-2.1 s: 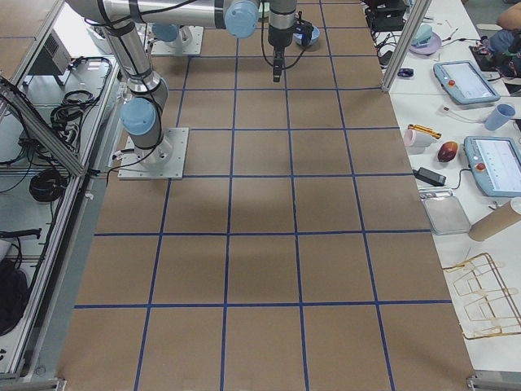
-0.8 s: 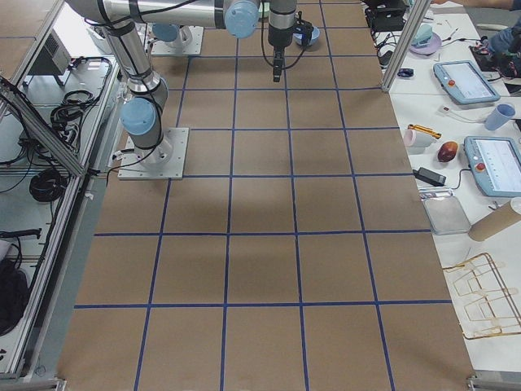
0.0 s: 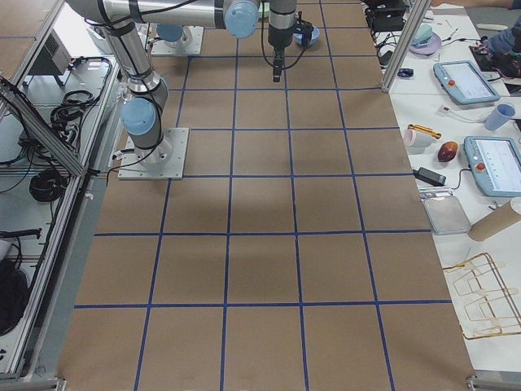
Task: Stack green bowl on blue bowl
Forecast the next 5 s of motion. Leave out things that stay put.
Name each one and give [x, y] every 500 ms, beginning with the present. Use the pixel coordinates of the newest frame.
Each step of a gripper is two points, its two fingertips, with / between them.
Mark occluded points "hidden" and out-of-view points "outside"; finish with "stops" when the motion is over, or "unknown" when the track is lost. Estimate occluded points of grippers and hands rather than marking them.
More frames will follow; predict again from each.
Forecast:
robot's left gripper: outside outside outside outside outside outside outside/[254, 2] outside/[254, 6] [254, 3]/[254, 9] [254, 6]/[253, 11] [253, 11]/[252, 13]

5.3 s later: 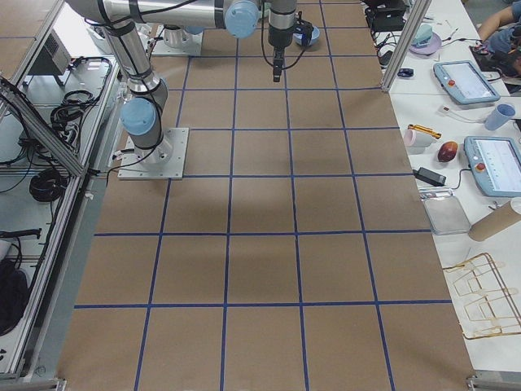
green bowl: hidden hidden hidden hidden hidden hidden [304, 6] [308, 11] [311, 16] [312, 21] [311, 25]
robot's left gripper: [253, 11]/[252, 12] [253, 10]/[253, 11] [254, 8]/[254, 8] [257, 4]/[257, 5] outside [282, 3]/[282, 3] [295, 11]/[295, 11] [298, 17]/[298, 17] [301, 21]/[301, 21] stops

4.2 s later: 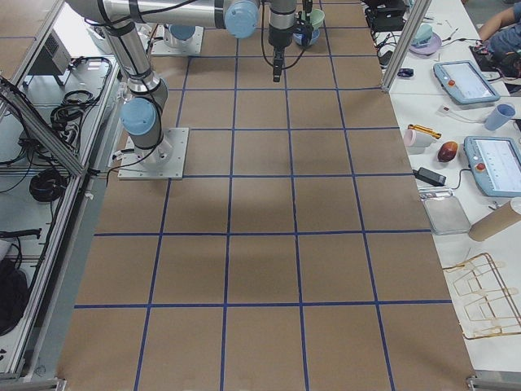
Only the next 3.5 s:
green bowl: [313, 18] [311, 22] [310, 26] stops
robot's left gripper: [301, 22]/[301, 22] [301, 22]/[301, 22] [299, 21]/[302, 22] [298, 12]/[302, 15] [292, 1]/[296, 8] outside outside outside

